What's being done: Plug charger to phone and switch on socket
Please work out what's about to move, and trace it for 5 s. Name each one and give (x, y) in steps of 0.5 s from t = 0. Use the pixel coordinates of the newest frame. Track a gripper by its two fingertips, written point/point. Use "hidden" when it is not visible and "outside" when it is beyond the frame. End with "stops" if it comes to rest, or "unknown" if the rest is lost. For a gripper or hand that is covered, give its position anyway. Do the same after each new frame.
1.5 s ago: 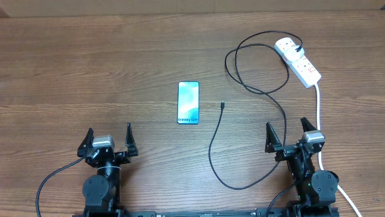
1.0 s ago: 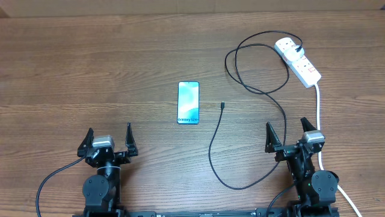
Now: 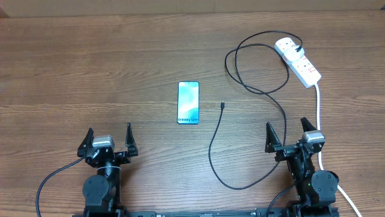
robot's left gripper: (93, 129)/(127, 125) (93, 129)/(127, 125) (93, 129)/(127, 125) (93, 129)/(127, 125) (93, 129)/(127, 125) (93, 129)/(127, 125) (93, 129)/(127, 125) (93, 129)/(127, 125) (93, 129)/(126, 125) (96, 125)/(130, 123) (99, 118)/(135, 121)

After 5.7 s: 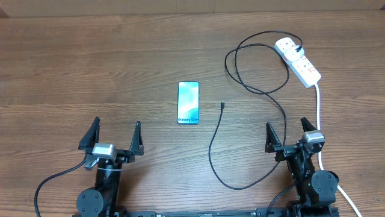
robot's left gripper: (100, 117)/(136, 122) (98, 118)/(135, 122) (108, 85)/(145, 96) (118, 85)/(150, 92) (121, 86)/(152, 91) (119, 84)/(151, 86) (147, 82)/(181, 84) (164, 96)/(196, 93) (170, 102)/(199, 100) (174, 103)/(201, 101) (175, 98)/(201, 98)

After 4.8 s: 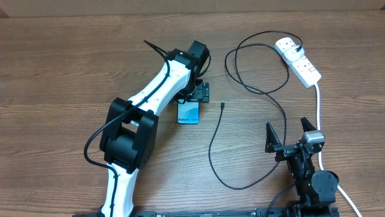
blue-screen smartphone: (188, 102) (188, 102) (188, 102) (188, 102) (187, 103) (189, 104) (191, 103) (191, 92) (192, 80) (192, 71) (192, 71)
robot's left gripper: (174, 100)/(201, 100) (174, 100)/(201, 100) (174, 102)/(200, 102) (173, 102)/(199, 102) (176, 101)/(196, 101) (176, 104)/(196, 104) (183, 104)/(202, 102) (186, 92)/(196, 77) (190, 81)/(192, 60) (191, 79)/(192, 57) (191, 79)/(192, 57)
robot's right gripper: (270, 124)/(302, 119) (270, 124)/(302, 119) (270, 124)/(302, 119) (270, 124)/(302, 119) (270, 124)/(302, 119) (270, 124)/(302, 119) (270, 124)/(302, 119) (270, 124)/(302, 119) (270, 124)/(302, 119) (270, 123)/(302, 119) (250, 170)/(266, 134)

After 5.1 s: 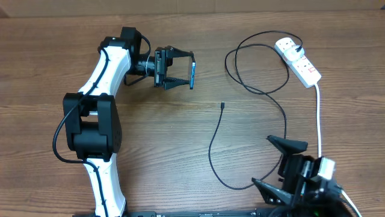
blue-screen smartphone: (192, 71) (194, 72) (196, 75) (204, 82) stops
robot's left gripper: (191, 79)/(192, 57) (191, 78)/(192, 57) (194, 83)/(197, 62) (203, 93)/(210, 74) (203, 94)/(210, 74) (205, 94)/(212, 75) stops
robot's right gripper: (256, 173)/(271, 135) (261, 116)/(286, 104) (219, 105)/(247, 106) (199, 90)/(228, 95) (203, 86)/(225, 91) (209, 85)/(221, 88) (211, 85)/(220, 87) (211, 88)/(218, 89) stops

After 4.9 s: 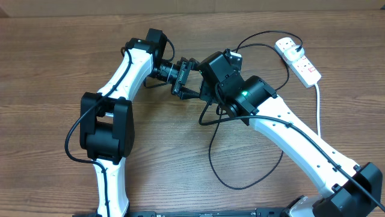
blue-screen smartphone: (205, 83) (205, 83) (205, 83) hidden (238, 80) (226, 80) (216, 77) (196, 75) (180, 75) (172, 69) (171, 68)
robot's left gripper: (206, 94)/(213, 74) (206, 94)/(213, 74) (206, 95)/(214, 72) (194, 79)/(202, 59) (166, 74)/(179, 69) (128, 97)/(157, 94) (131, 96)/(157, 80) (150, 93)/(164, 67) (170, 81)/(179, 56) (172, 80)/(178, 56) (173, 78)/(175, 58)
robot's right gripper: (212, 86)/(217, 88) (213, 87)/(216, 87) (215, 87)/(215, 87) (238, 83)/(238, 83) (237, 81)/(237, 81) (227, 79)/(227, 79) (223, 75)/(223, 75) (203, 76)/(203, 77) (192, 75)/(192, 75) (185, 70)/(185, 70) (184, 70)/(184, 70)

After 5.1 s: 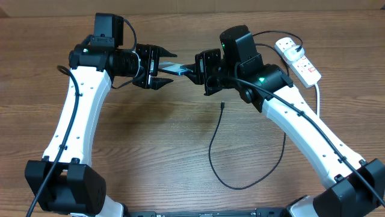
blue-screen smartphone: (170, 68) (170, 70) (171, 71) (174, 69) (150, 68) (166, 87) stops
robot's left gripper: (173, 78)/(175, 58) (172, 76)/(173, 60) (172, 73)/(173, 64) (171, 69)/(171, 68) (152, 69)/(152, 69) (168, 88)/(168, 88) stops
robot's right gripper: (184, 70)/(184, 71) (182, 71)/(182, 72) (181, 71)/(181, 73) (177, 62)/(180, 84) (197, 76)/(218, 98) (214, 87)/(240, 98) (218, 104)/(229, 108) (223, 105)/(231, 107) (221, 106)/(228, 108) (224, 108)/(227, 108) (223, 110)/(226, 110)

